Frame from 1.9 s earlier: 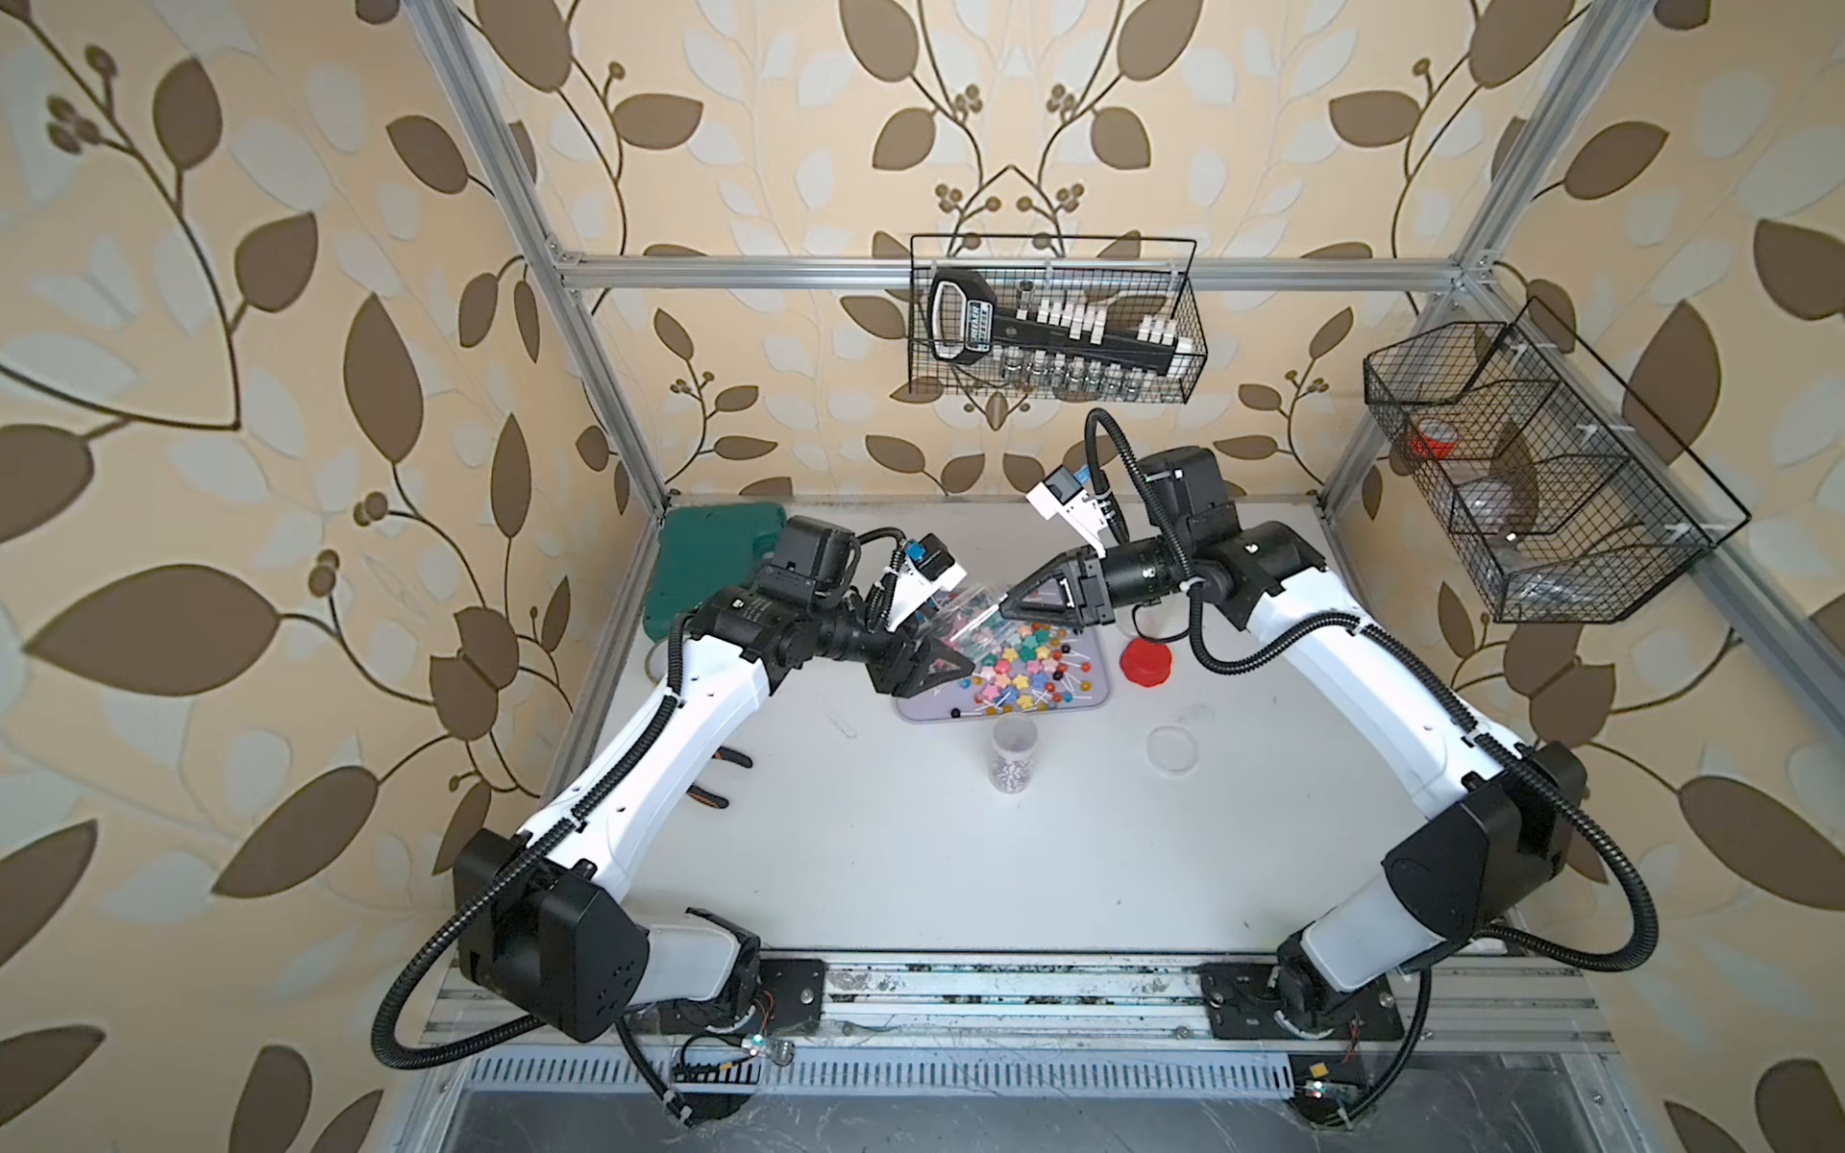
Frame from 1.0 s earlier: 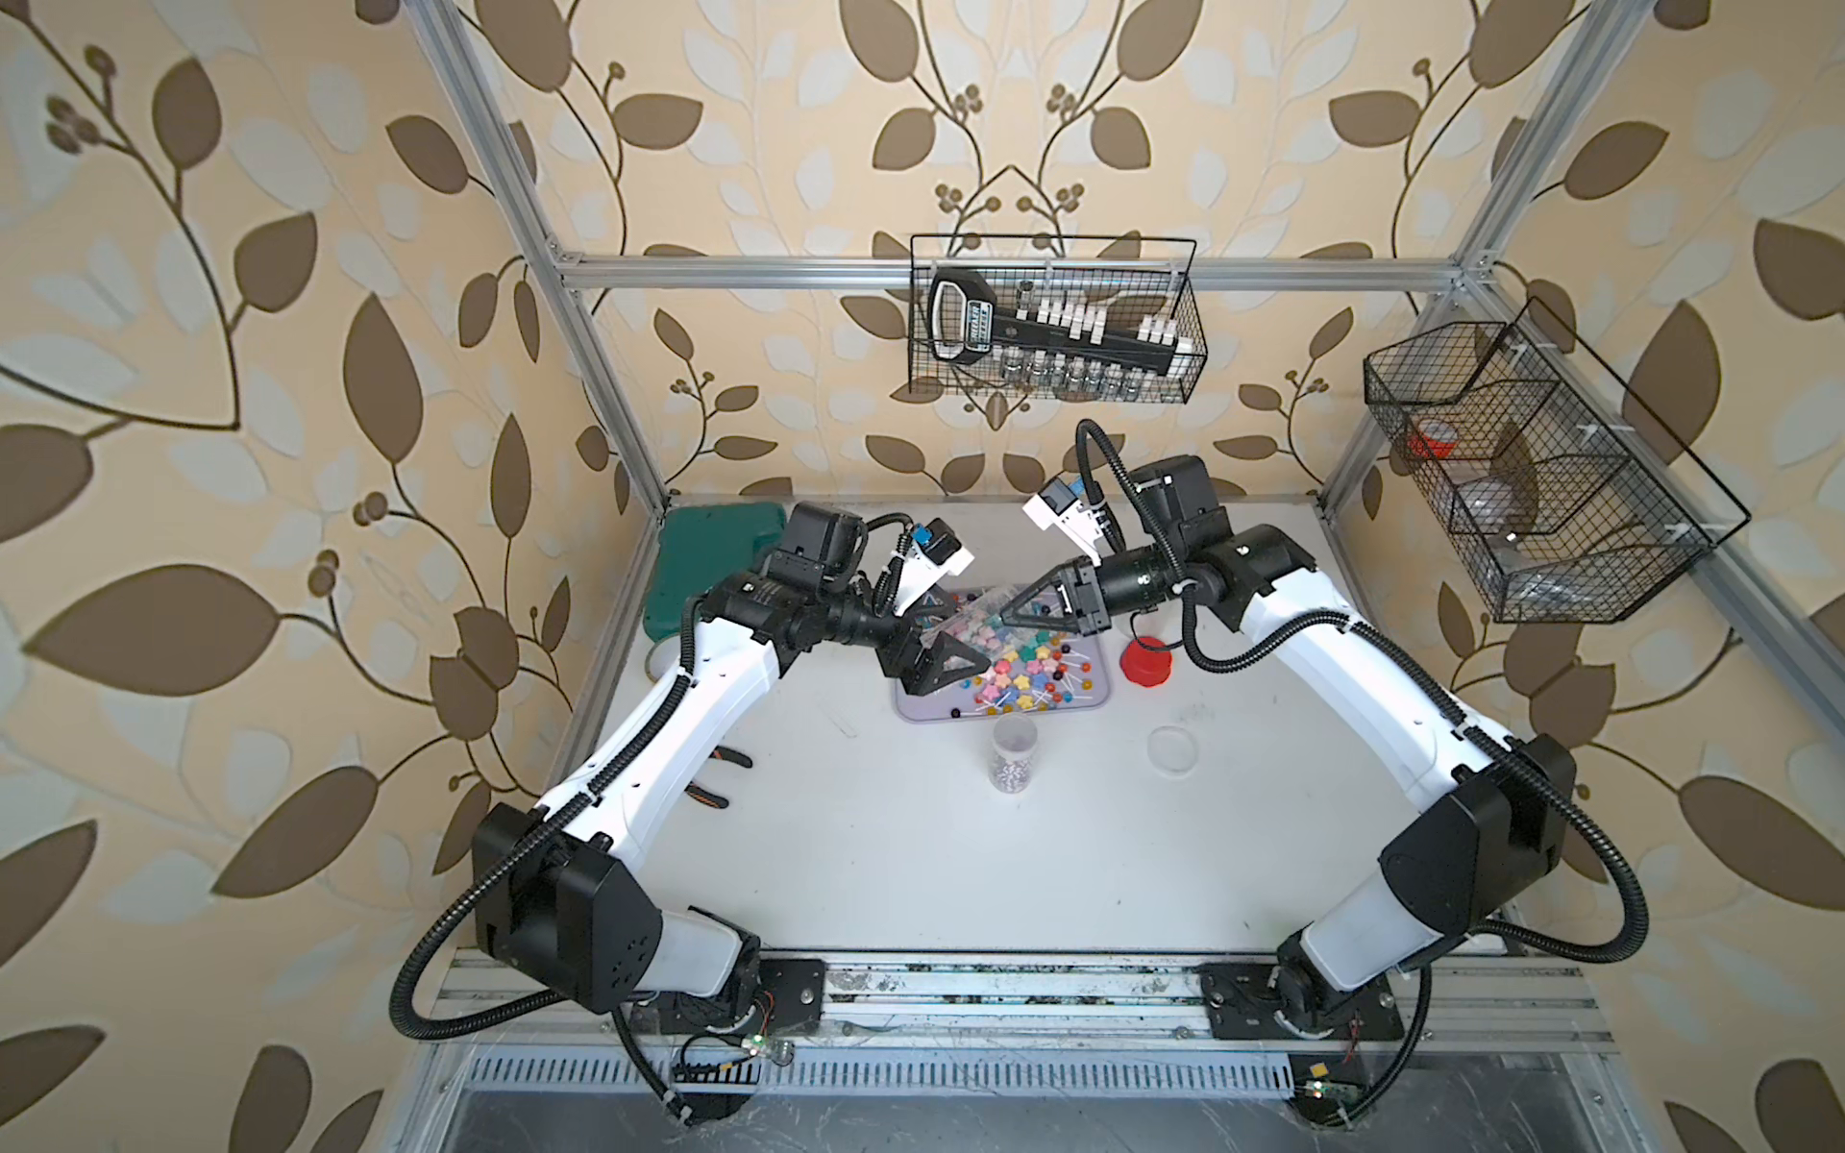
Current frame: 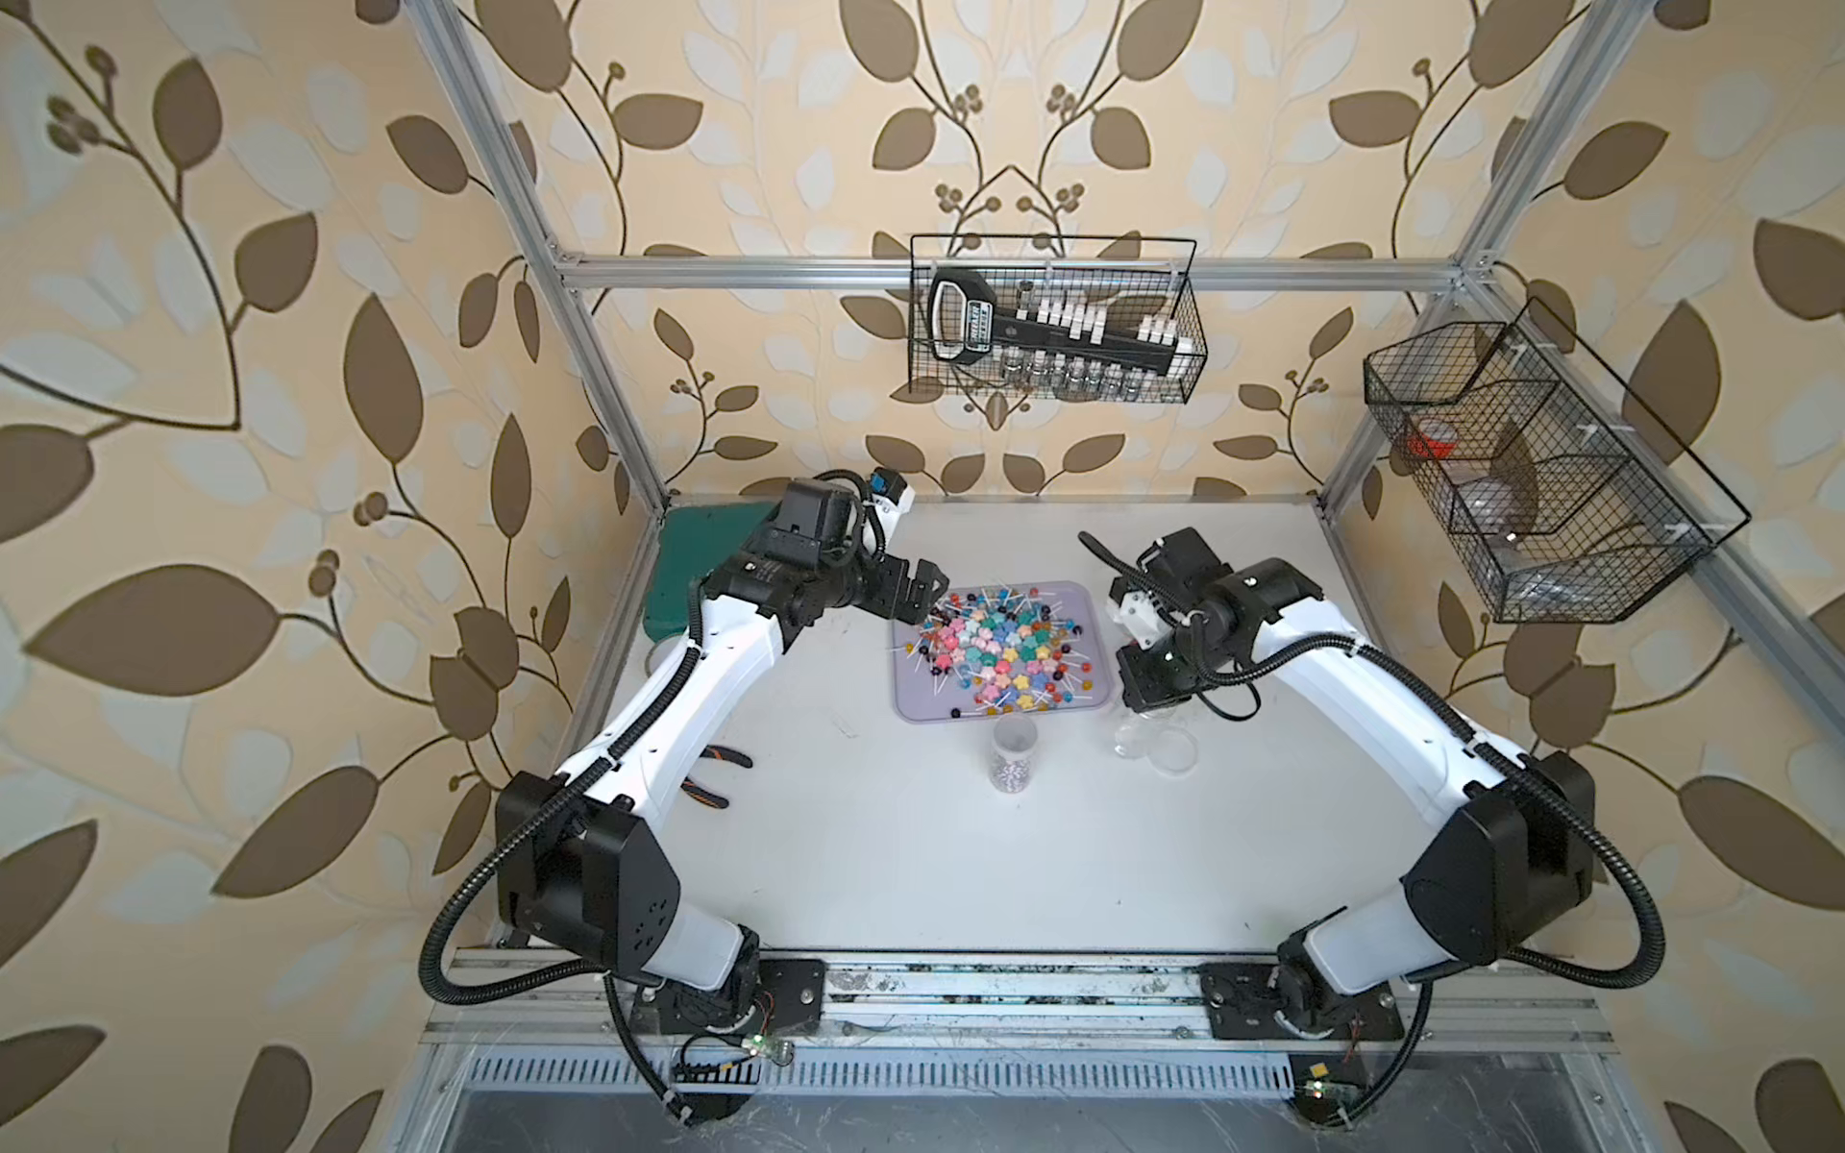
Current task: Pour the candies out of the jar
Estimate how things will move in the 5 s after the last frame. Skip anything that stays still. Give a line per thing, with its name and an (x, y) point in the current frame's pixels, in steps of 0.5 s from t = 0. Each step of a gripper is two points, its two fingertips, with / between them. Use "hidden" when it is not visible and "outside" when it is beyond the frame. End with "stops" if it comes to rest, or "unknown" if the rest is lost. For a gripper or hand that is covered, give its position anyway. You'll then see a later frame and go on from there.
clear plastic jar: (1012, 752) (1012, 752) (1012, 752) (1012, 752) (1012, 752) (1012, 752) (1012, 752) (1012, 738) (1006, 680) (994, 626) (986, 611)
clear round jar lid: (1015, 735) (1015, 735) (1015, 735) (1015, 735) (1015, 735) (1015, 735) (1015, 735) (1022, 719) (1027, 658) (1024, 604) (1018, 591)
robot's left gripper: (881, 561)/(945, 585) (882, 562)/(946, 586) (886, 564)/(948, 588) (865, 560)/(932, 580) (836, 559)/(908, 572) (835, 559)/(907, 571) (835, 561)/(906, 572) (863, 566)/(928, 584) (923, 594)/(964, 629) (952, 612)/(974, 647) (961, 616)/(973, 644)
robot's right gripper: (1126, 702)/(1129, 701) (1113, 718)/(1116, 718) (1107, 718)/(1123, 714) (1034, 694)/(1086, 670) (989, 740)/(1036, 709) (993, 750)/(1037, 720) (1005, 757)/(1035, 736) (1002, 746)/(1031, 727) (1043, 639)/(1066, 636) (1023, 609)/(1035, 611) (1016, 596)/(1023, 600)

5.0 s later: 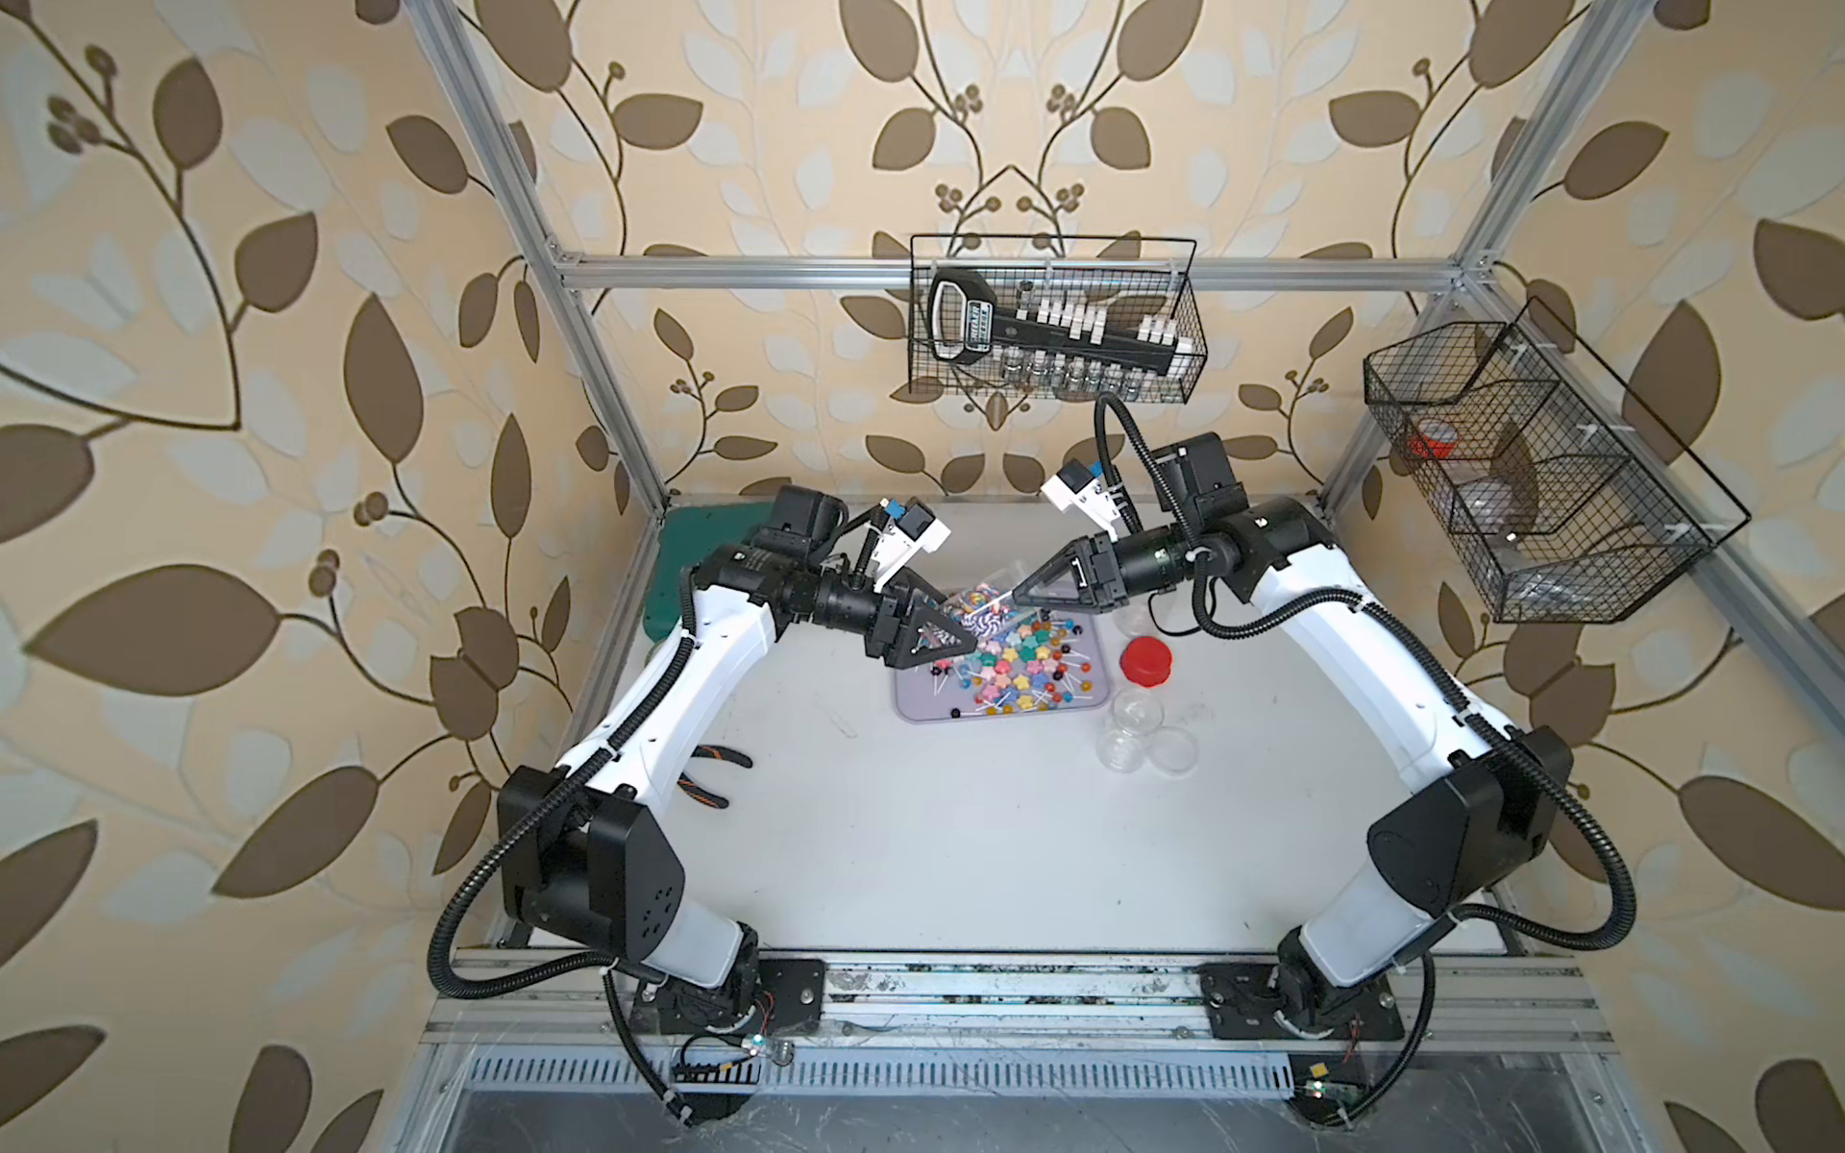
robot's right gripper: (1016, 596)/(1023, 600) (1014, 593)/(1021, 598) (1011, 591)/(1021, 598) (1043, 562)/(1055, 574) (1035, 562)/(1043, 584) (1019, 578)/(1024, 594) (1011, 584)/(1018, 597) (1011, 587)/(1018, 596) (1012, 589)/(1019, 596) (1013, 592)/(1020, 596) (1031, 604)/(1027, 598)

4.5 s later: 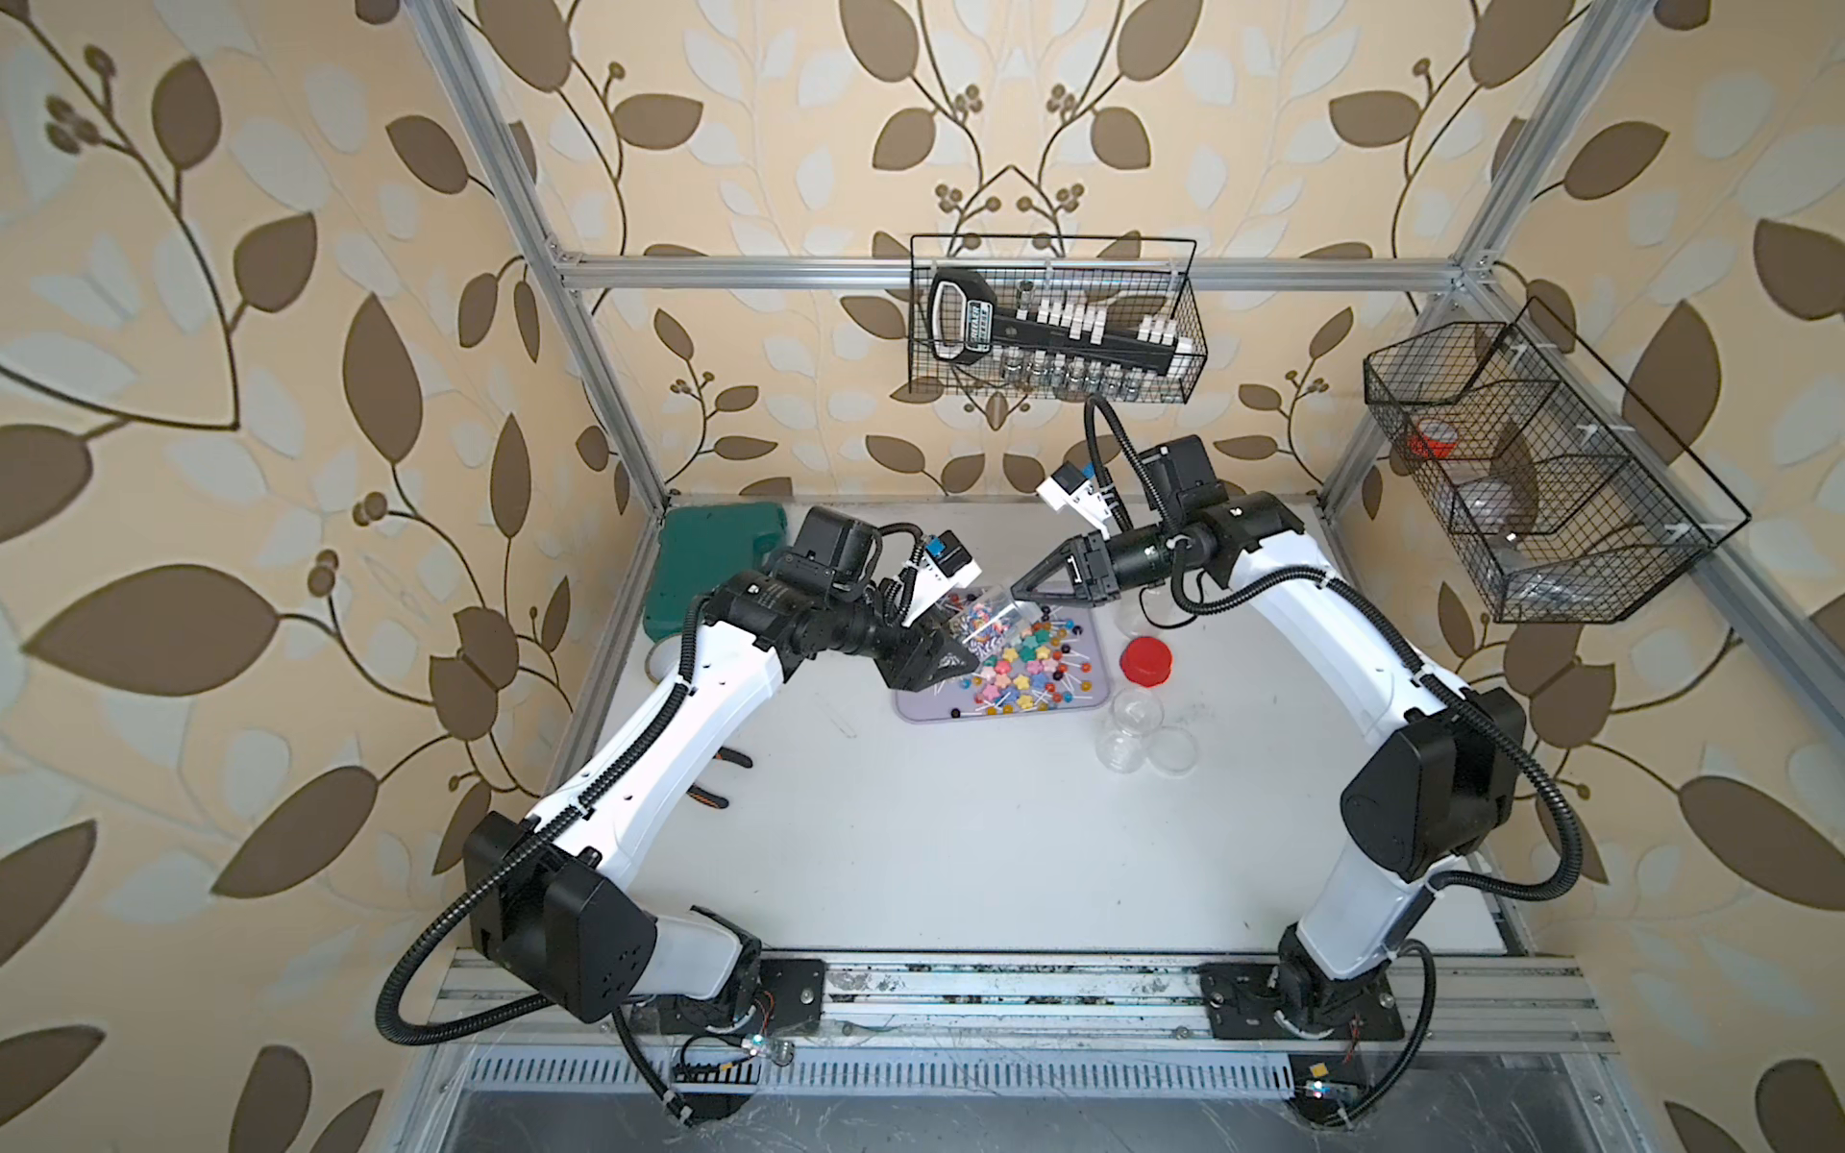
clear plastic jar: (983, 617) (995, 618) (1008, 619) (1020, 620) (1023, 617) (1026, 617) (1016, 622) stops
clear round jar lid: (1015, 594) (1027, 594) (1039, 594) (1052, 594) (1055, 591) (1060, 591) (1088, 553) (1097, 568) (1155, 624) (1178, 658) (1201, 692)
robot's right gripper: (1013, 592)/(1020, 596) (1031, 604)/(1027, 598) (1046, 606)/(1034, 592) (1062, 601)/(1048, 582) (1067, 598)/(1053, 580) (1070, 594)/(1059, 578) (1090, 559)/(1084, 548) (1092, 560)/(1108, 560) (1161, 636)/(1192, 642) (1195, 674)/(1227, 684) (1197, 685)/(1228, 697)

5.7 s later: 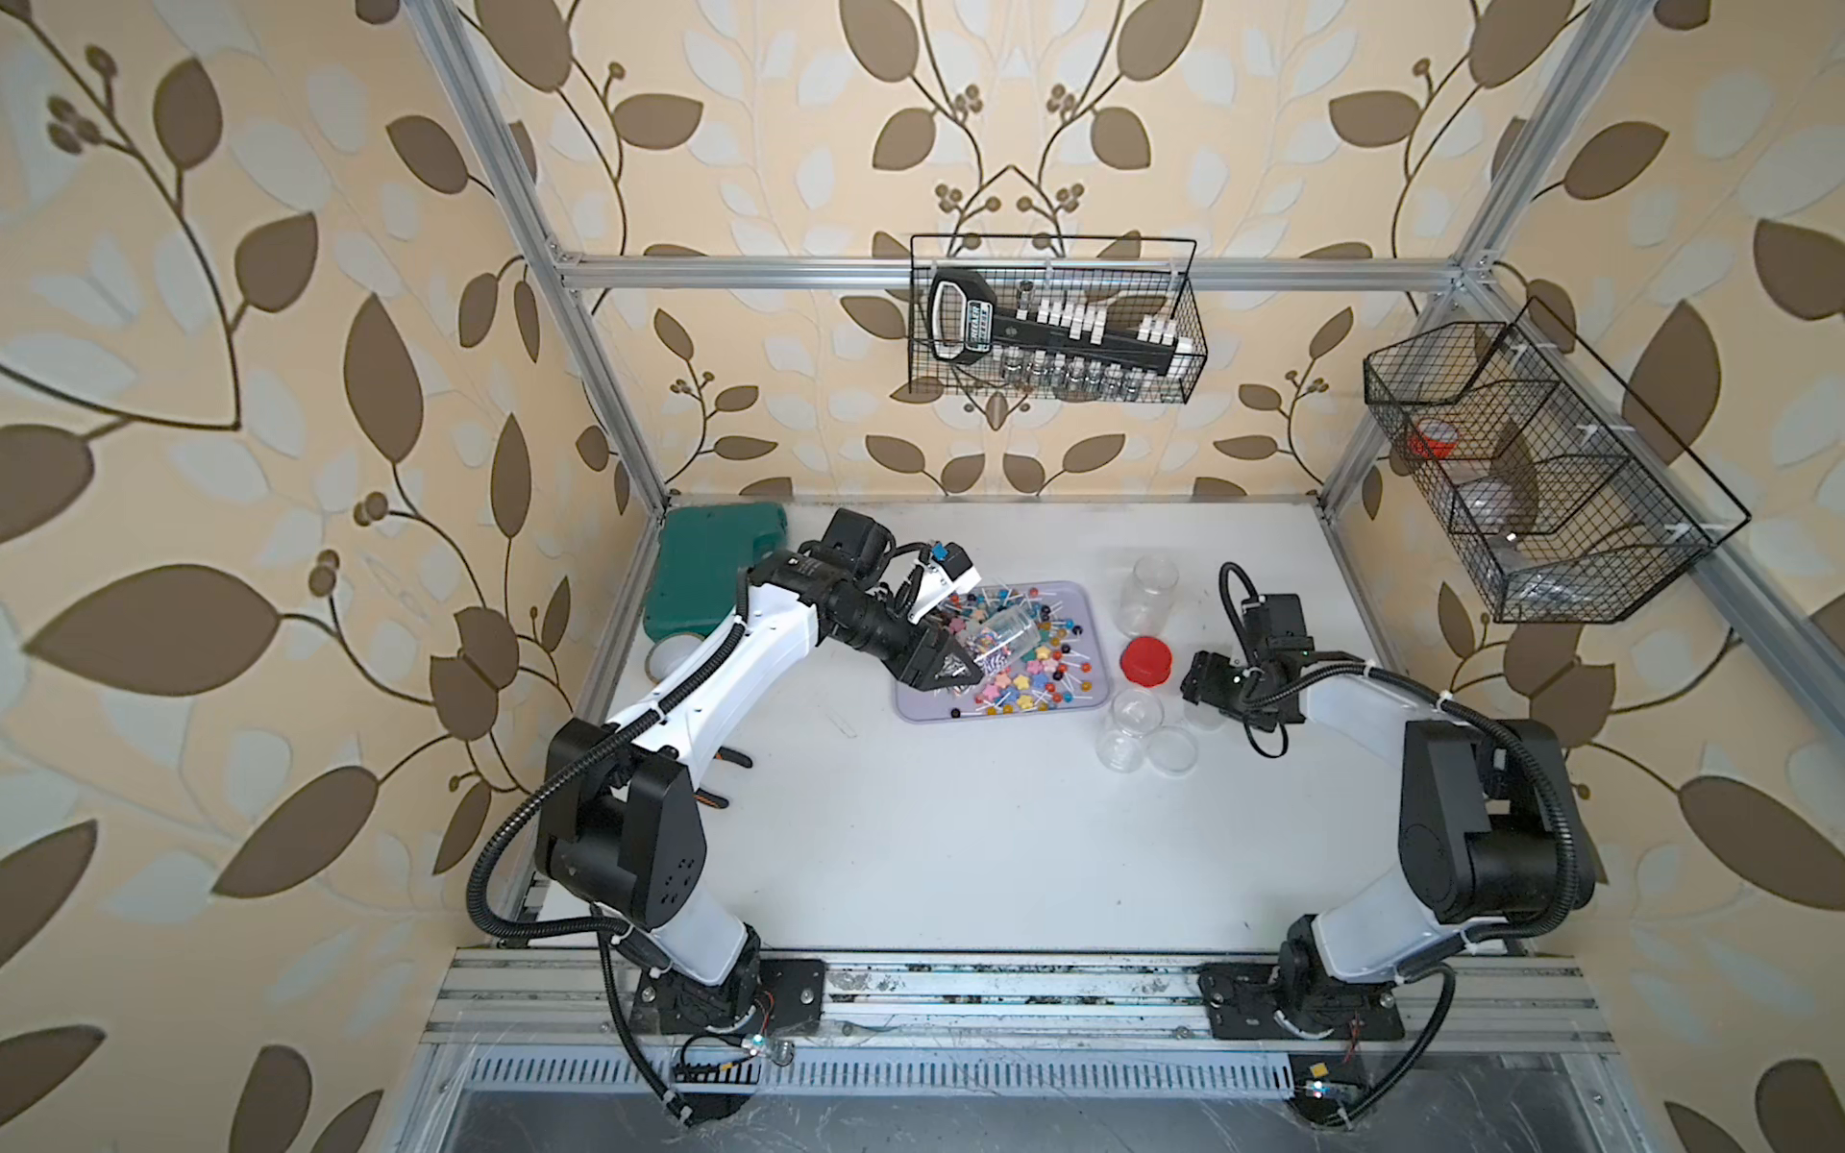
clear plastic jar: (997, 631) (977, 637) (956, 650) (940, 660) (942, 662) (942, 664) (941, 670) (948, 675) (956, 675) (935, 666) (918, 668)
robot's left gripper: (959, 659)/(978, 677) (942, 661)/(969, 671) (931, 666)/(964, 679) (915, 661)/(947, 680) (928, 683)/(958, 703) (929, 660)/(960, 679) (929, 663)/(962, 680) (935, 667)/(968, 681) (936, 669)/(970, 681) (919, 633)/(956, 649) (911, 683)/(947, 704)
robot's right gripper: (1185, 687)/(1235, 707) (1182, 657)/(1231, 678) (1171, 651)/(1218, 671) (1164, 652)/(1210, 672) (1164, 652)/(1209, 672) (1163, 652)/(1209, 672) (1163, 648)/(1208, 668) stops

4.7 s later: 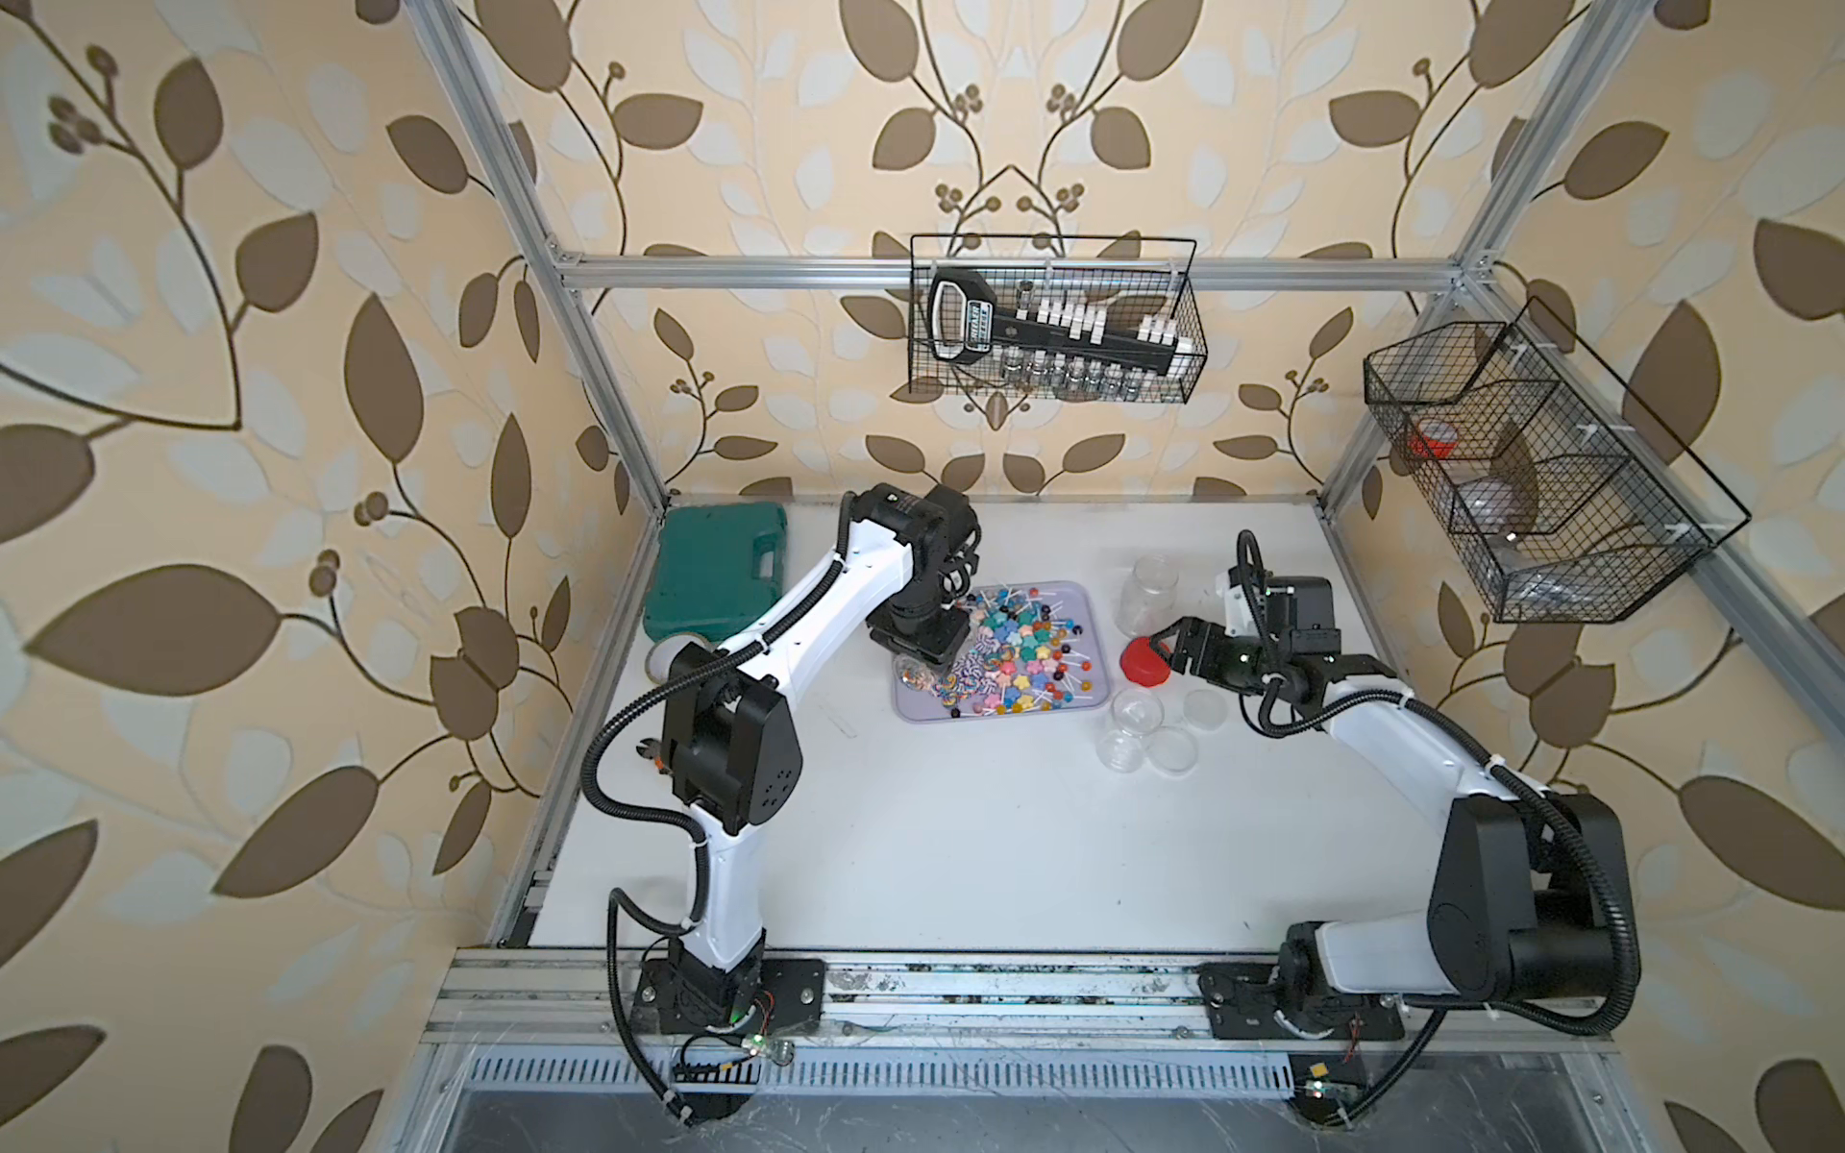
clear plastic jar: (922, 660) (914, 672) (914, 681) (918, 686) (922, 692) (937, 721) (960, 689) (967, 640) (974, 605) (976, 594) (977, 584)
robot's left gripper: (910, 657)/(947, 676) (923, 682)/(958, 704) (919, 690)/(953, 709) (908, 666)/(942, 685) (912, 668)/(947, 691) (951, 665)/(979, 691) (949, 640)/(975, 660) (925, 589)/(957, 596) (923, 554)/(955, 551) (930, 549)/(959, 542) (936, 544)/(962, 535)
robot's right gripper: (1152, 642)/(1196, 658) (1152, 643)/(1197, 659) (1152, 642)/(1197, 658) (1152, 642)/(1197, 658) (1133, 621)/(1167, 631) (1042, 606)/(1056, 599) (1037, 636)/(1052, 634) (1041, 652)/(1052, 660) (1022, 629)/(1028, 640) (1009, 613)/(1011, 621) (1010, 606)/(1010, 611)

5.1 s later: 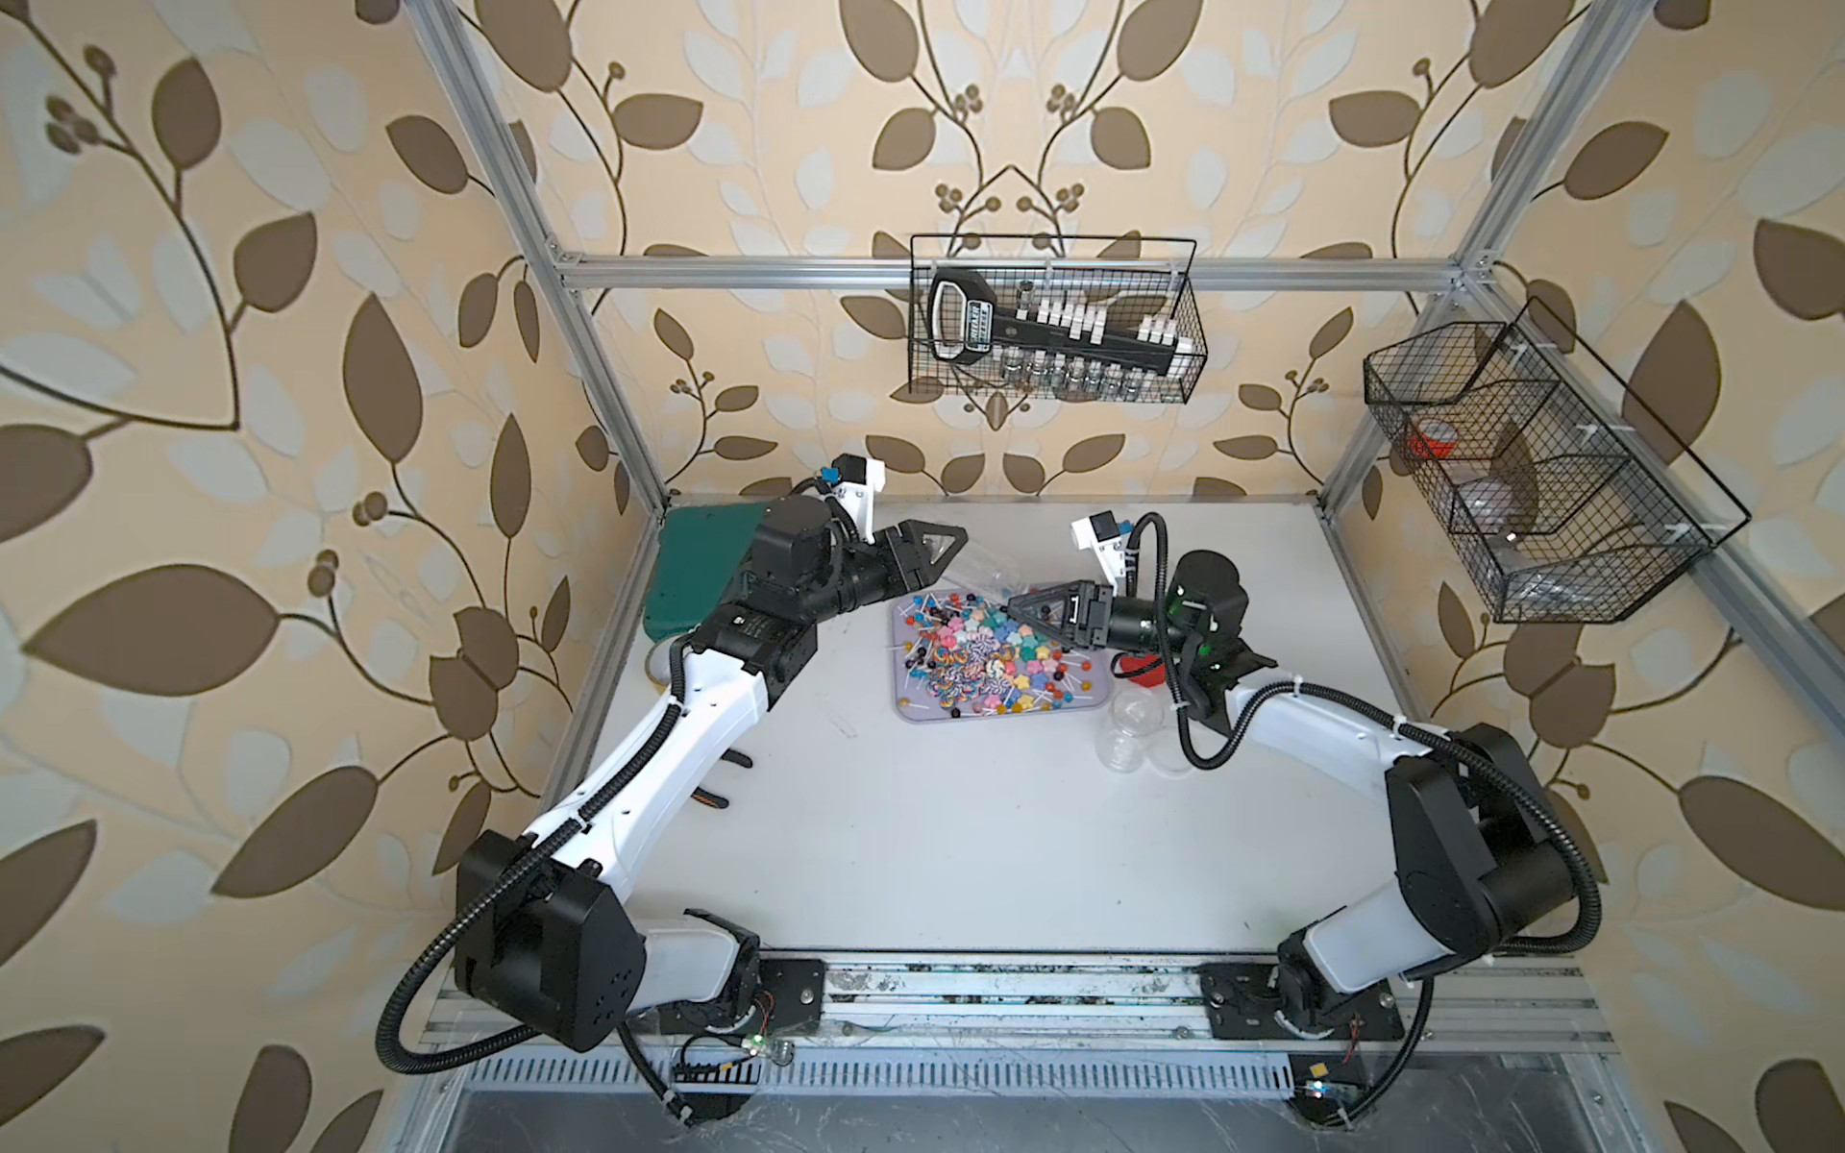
clear plastic jar: (977, 582) (980, 576) (982, 570) (983, 568) (983, 568) (986, 579) (1003, 620) (1015, 679) (1028, 739) (1035, 775) (1035, 775)
robot's left gripper: (936, 543)/(962, 534) (937, 547)/(963, 537) (944, 545)/(968, 534) (935, 535)/(961, 522) (934, 543)/(966, 526) (926, 554)/(971, 535) (861, 557)/(931, 558) (810, 589)/(884, 596) (808, 604)/(881, 610) (807, 600)/(880, 606) (779, 607)/(853, 608)
robot's right gripper: (1010, 604)/(1011, 609) (1015, 593)/(1020, 594) (1013, 590)/(1014, 590) (1015, 589)/(1015, 589) (1015, 587)/(1015, 587) (1020, 591)/(1020, 591) (1031, 621)/(1033, 621) (1032, 757)/(1035, 756) (1030, 780)/(1033, 778) (1021, 775)/(1039, 761) (1065, 619)/(1134, 600)

